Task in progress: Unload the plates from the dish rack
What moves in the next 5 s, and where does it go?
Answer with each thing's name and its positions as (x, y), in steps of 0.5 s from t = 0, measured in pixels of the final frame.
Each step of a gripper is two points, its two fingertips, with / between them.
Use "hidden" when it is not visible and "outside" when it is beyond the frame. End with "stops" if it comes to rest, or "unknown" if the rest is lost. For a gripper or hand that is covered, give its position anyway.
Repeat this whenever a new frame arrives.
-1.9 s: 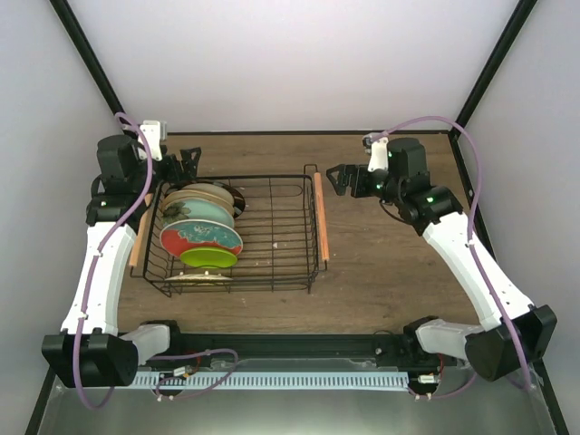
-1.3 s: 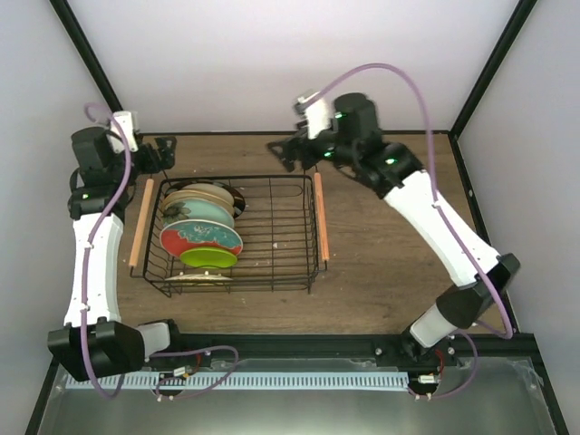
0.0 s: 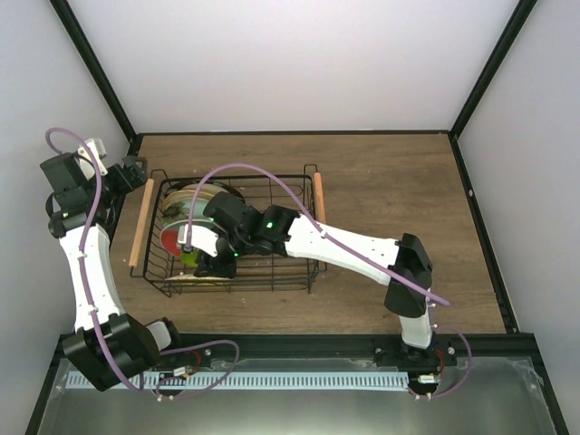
yellow woven plate: (198, 278) (198, 278) (198, 278) (199, 277) (199, 275) (203, 270) (207, 260) (212, 224) (237, 157) (339, 116) (405, 125)
robot's left gripper: (116, 173)/(145, 160) (116, 173)/(145, 160) (118, 174)/(147, 162) (119, 174)/(148, 162) (120, 175)/(148, 162) (120, 174)/(148, 161) (120, 174)/(147, 160) (118, 170)/(146, 156) (118, 165)/(144, 151) (117, 159)/(144, 147) (120, 160)/(147, 149)
robot's right gripper: (196, 276)/(197, 265) (192, 285)/(193, 275) (191, 285)/(191, 278) (192, 282)/(192, 276) (190, 273)/(190, 269) (198, 259)/(199, 256) (205, 246)/(205, 244) (214, 214)/(215, 212) (253, 139)/(254, 137) (360, 73)/(363, 73) (434, 122)/(436, 124)

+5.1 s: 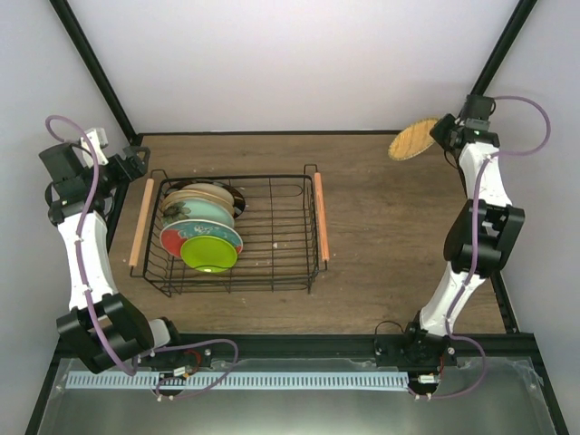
yellow woven plate: (414, 139) (407, 159) (416, 160) (414, 165) stops
robot's left gripper: (121, 161)/(148, 150) (122, 162)/(149, 152) (122, 163)/(149, 152) (123, 164)/(150, 154) (123, 166)/(150, 155) (124, 164)/(151, 154) (126, 165)/(153, 156) (128, 166)/(155, 157) (130, 165)/(156, 156) stops
robot's right gripper: (437, 131)/(439, 133) (433, 153)/(434, 154) (442, 158)/(443, 160) (432, 165)/(440, 177) (428, 147)/(439, 160) (278, 140)/(292, 127) (210, 228)/(213, 218) (205, 244)/(207, 234) (207, 245)/(209, 234) (207, 247)/(210, 234) (210, 238)/(211, 236)

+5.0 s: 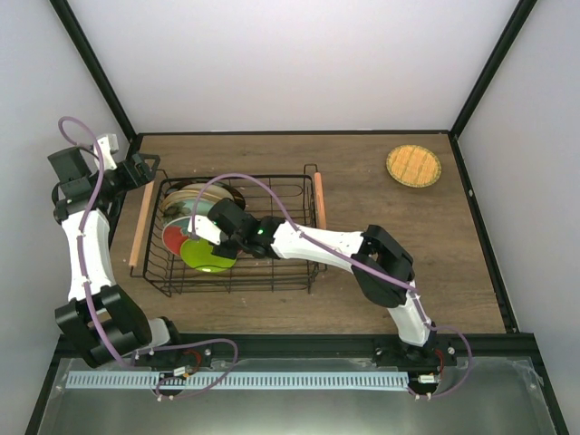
lime green plate: (208, 254) (207, 247) (205, 234) (232, 183) (302, 100) (357, 121) (354, 148) (348, 159) (344, 163) stops
robot's right gripper: (211, 237)/(211, 236) (209, 228)/(210, 227) (210, 214)/(210, 213) (219, 181)/(219, 179) (347, 76)/(349, 76) (377, 122)/(378, 122) (373, 150)/(374, 150) (366, 159)/(367, 160) (358, 166)/(367, 171) (359, 140)/(373, 147) (247, 139)/(260, 125)

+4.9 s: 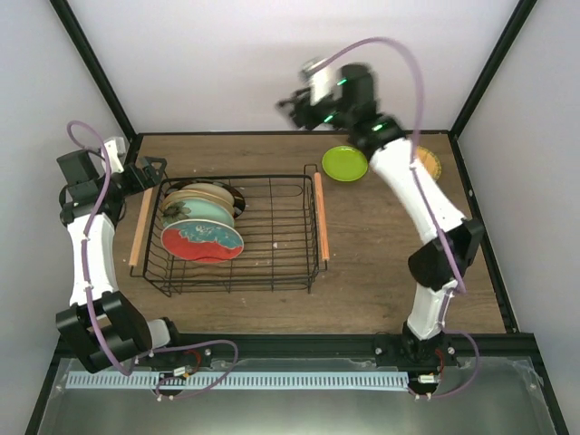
red and teal plate: (202, 241) (202, 241) (202, 241) (202, 241) (201, 241) (204, 241) (206, 194) (303, 118) (403, 148) (393, 199) (382, 212)
robot's left gripper: (141, 170)/(165, 161) (143, 169)/(166, 160) (144, 163)/(167, 155) (145, 162)/(168, 154) (146, 162)/(169, 154) (146, 163)/(169, 155) (147, 162)/(169, 154) (148, 161)/(169, 151) (150, 159)/(171, 151) (152, 159)/(173, 151) (154, 156)/(174, 148)
robot's right gripper: (278, 107)/(293, 97) (229, 216)/(234, 200) (215, 224)/(218, 207) (207, 236)/(210, 221) (205, 225)/(205, 223) (205, 223)/(206, 221) (213, 192)/(213, 189) (319, 68)/(322, 66) (433, 146)/(436, 147) (416, 204)/(418, 205) (406, 213)/(408, 215)

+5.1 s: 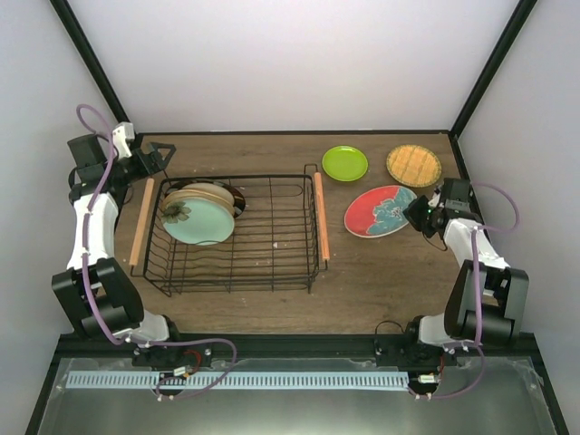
red and teal plate: (381, 211) (378, 219) (376, 228) stops
robot's right gripper: (405, 212)/(407, 213) (400, 223)/(402, 226) (395, 240)/(402, 250) (396, 246)/(409, 263) (369, 124)/(400, 132) (211, 213)/(231, 188) (206, 211)/(221, 185) (202, 216)/(213, 192) (201, 216)/(211, 194) (203, 224)/(212, 203) (205, 220)/(211, 205)

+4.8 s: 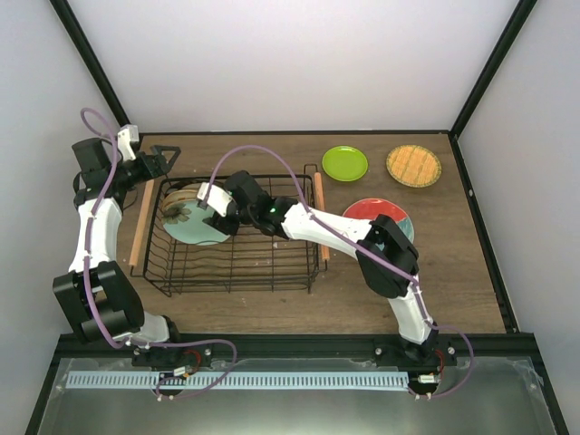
mint plate with flower: (198, 223) (199, 226) (201, 221) (206, 205) (218, 177) (361, 112) (376, 193) (373, 210) (372, 216) (374, 224) (378, 230)
robot's left gripper: (160, 157)/(179, 150) (160, 157)/(179, 150) (160, 157)/(179, 150) (161, 157)/(179, 149) (152, 140)/(170, 130) (150, 132)/(167, 122) (153, 139)/(169, 129) stops
robot's right gripper: (204, 222)/(211, 204) (205, 219)/(209, 207) (207, 212)/(209, 209) (216, 199)/(217, 196) (235, 167)/(237, 163) (399, 108)/(403, 108) (398, 199)/(400, 201) (392, 212)/(394, 214) (390, 219)/(393, 222) (385, 219)/(398, 233) (386, 222)/(408, 242)

